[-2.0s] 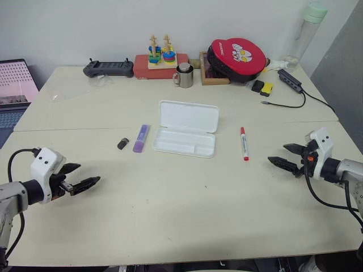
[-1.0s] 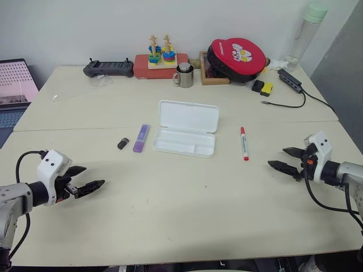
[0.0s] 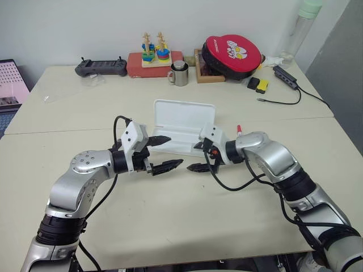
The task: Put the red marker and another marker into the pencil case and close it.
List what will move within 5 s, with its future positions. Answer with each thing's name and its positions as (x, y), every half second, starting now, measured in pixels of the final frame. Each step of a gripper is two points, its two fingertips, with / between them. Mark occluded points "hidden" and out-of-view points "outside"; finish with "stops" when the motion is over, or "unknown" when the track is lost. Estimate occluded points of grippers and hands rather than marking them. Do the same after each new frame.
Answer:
white plastic pencil case: (182, 128) (186, 128) (188, 130) (182, 144) (176, 157) (174, 157) (176, 157) (171, 158) (173, 157) stops
red and white marker: (241, 142) (241, 142) (241, 142) hidden hidden (240, 141) (236, 141) (233, 94) (174, 142) (172, 164) (172, 162)
left gripper: (171, 139)/(184, 160) (168, 138)/(181, 159) (167, 139)/(179, 160) (171, 140)/(182, 164) (175, 142)/(185, 168) (196, 142)/(204, 170) (197, 138)/(205, 166) (180, 133)/(192, 159) (131, 148)/(150, 165) (121, 152)/(141, 165) (106, 148)/(127, 154)
right gripper: (193, 147)/(187, 168) (193, 149)/(189, 160) (194, 150)/(192, 157) (200, 149)/(195, 161) (205, 147)/(199, 165) (238, 145)/(222, 156) (238, 148)/(232, 151) (243, 104)/(237, 107) (189, 141)/(187, 148) (181, 150)/(180, 164) (175, 128)/(173, 154)

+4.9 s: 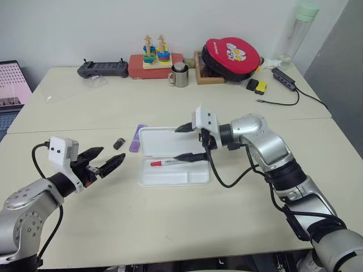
purple highlighter: (137, 138) (137, 138) (137, 138) (137, 138) (137, 138) (143, 135) (151, 132) (161, 157) (161, 170) (160, 175) (161, 175)
left gripper: (104, 147)/(125, 154) (112, 150)/(133, 156) (121, 147)/(141, 154) (125, 144)/(143, 151) (130, 141)/(144, 146) (136, 138)/(146, 143) (142, 134)/(149, 141) (152, 154)/(155, 165) (155, 164)/(154, 176) (149, 142)/(155, 160) (115, 125)/(133, 138)
right gripper: (175, 131)/(174, 158) (176, 114)/(171, 141) (181, 108)/(175, 135) (182, 106)/(175, 133) (179, 103)/(171, 131) (184, 103)/(177, 132) (192, 104)/(186, 134) (197, 116)/(192, 145) (195, 130)/(191, 160) (192, 129)/(188, 160) (176, 114)/(169, 145)

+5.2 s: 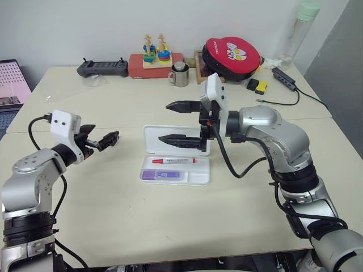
white plastic pencil case: (176, 155) (176, 155) (176, 155) (174, 156) (175, 156) (177, 155) (175, 156) (175, 155) (175, 161) (175, 166) (175, 168)
small black eraser: (113, 140) (115, 140) (125, 140) (164, 136) (187, 166) (194, 177) (194, 179) (194, 179) (195, 180) hidden hidden
left gripper: (96, 125)/(119, 132) (107, 136)/(122, 140) (122, 140)/(130, 142) (162, 136)/(165, 138) (187, 162)/(188, 168) (194, 170)/(194, 179) (184, 151)/(190, 169) (151, 136)/(164, 155) (132, 140)/(147, 158) (125, 144)/(141, 159) (115, 142)/(134, 153)
right gripper: (166, 107)/(158, 138) (168, 108)/(160, 139) (175, 110)/(167, 140) (196, 117)/(190, 147) (205, 131)/(199, 160) (205, 142)/(199, 171) (207, 125)/(198, 151) (203, 109)/(196, 121) (194, 126)/(191, 130) (200, 137)/(197, 141) (216, 133)/(212, 140)

